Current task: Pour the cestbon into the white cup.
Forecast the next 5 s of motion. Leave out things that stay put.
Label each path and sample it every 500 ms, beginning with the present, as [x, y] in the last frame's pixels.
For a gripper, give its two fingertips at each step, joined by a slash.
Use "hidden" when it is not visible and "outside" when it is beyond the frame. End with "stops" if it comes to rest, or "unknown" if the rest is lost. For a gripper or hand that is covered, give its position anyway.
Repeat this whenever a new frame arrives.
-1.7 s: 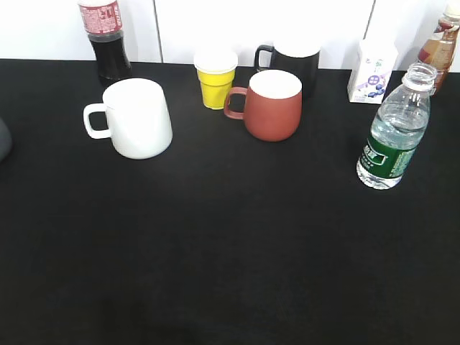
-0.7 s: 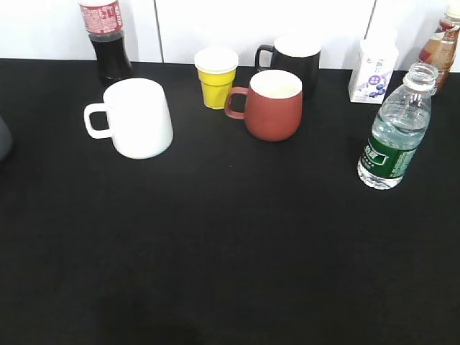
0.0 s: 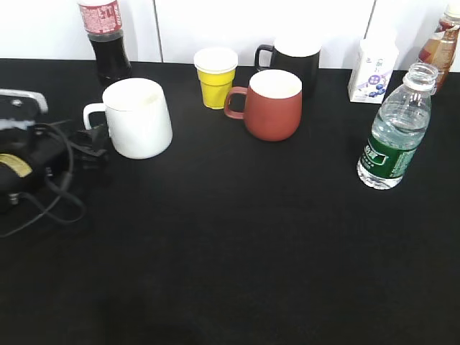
white mug: [134, 119] [131, 104] [128, 89] [133, 99] [135, 104] [173, 119] [223, 138] [273, 156] [300, 162] [318, 162] [322, 161]
green-label water bottle: [395, 129] [395, 129] [395, 129] [395, 129] [395, 129] [398, 107] [402, 78] [406, 50] [409, 42] [411, 42] [413, 37]
robot's left gripper: [71, 129]/[101, 131] [99, 100]/[113, 102] [97, 57]/[100, 58] [113, 64]/[115, 65] [113, 66]/[115, 67] [113, 66]/[115, 67] [113, 68]/[116, 70] [228, 109]/[231, 112] [296, 87]/[299, 89] [303, 101]/[306, 105] [301, 106]/[305, 109]
robot's right gripper: outside outside outside outside [401, 169]/[445, 161] [370, 163]/[410, 159] [370, 132]/[398, 129] [365, 74]/[397, 47] [378, 48]/[403, 1] [390, 39]/outside [399, 24]/outside

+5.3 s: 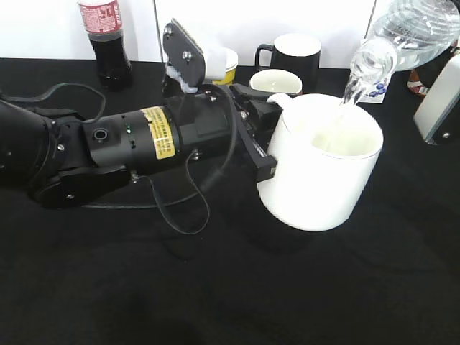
white mug: [319, 161] [320, 151] [256, 87] [118, 65] [137, 110] [145, 113] [149, 112] stops
green-label water bottle: [415, 34] [424, 22] [423, 42] [430, 39] [431, 41] [431, 42] [431, 42] [423, 57] [411, 79] [399, 99] [397, 100]
robot's left gripper: [295, 105]/[299, 107] [295, 105]/[299, 108] [240, 44]/[244, 46] [78, 25]/[82, 27] [105, 90]/[109, 90] [112, 90]/[116, 91] [113, 103]/[127, 106] [69, 63]/[86, 67] [48, 2]/[68, 7] outside/[68, 3] [53, 3]/[72, 10]
robot's right gripper: [400, 21]/outside [401, 20]/outside [388, 39]/[421, 25] [406, 25]/[438, 21] [406, 29]/[438, 25] [406, 30]/[438, 26] [406, 30]/[438, 26] [394, 55]/[425, 53] [384, 95]/[415, 91] [369, 113]/[400, 109] [368, 152]/[405, 148]

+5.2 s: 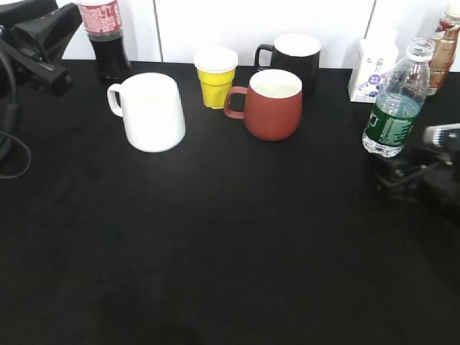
robot's left gripper: [54, 4]/[73, 11] outside/[20, 31] outside stops
robot's right gripper: [373, 160]/[411, 156] [427, 57]/outside outside stops

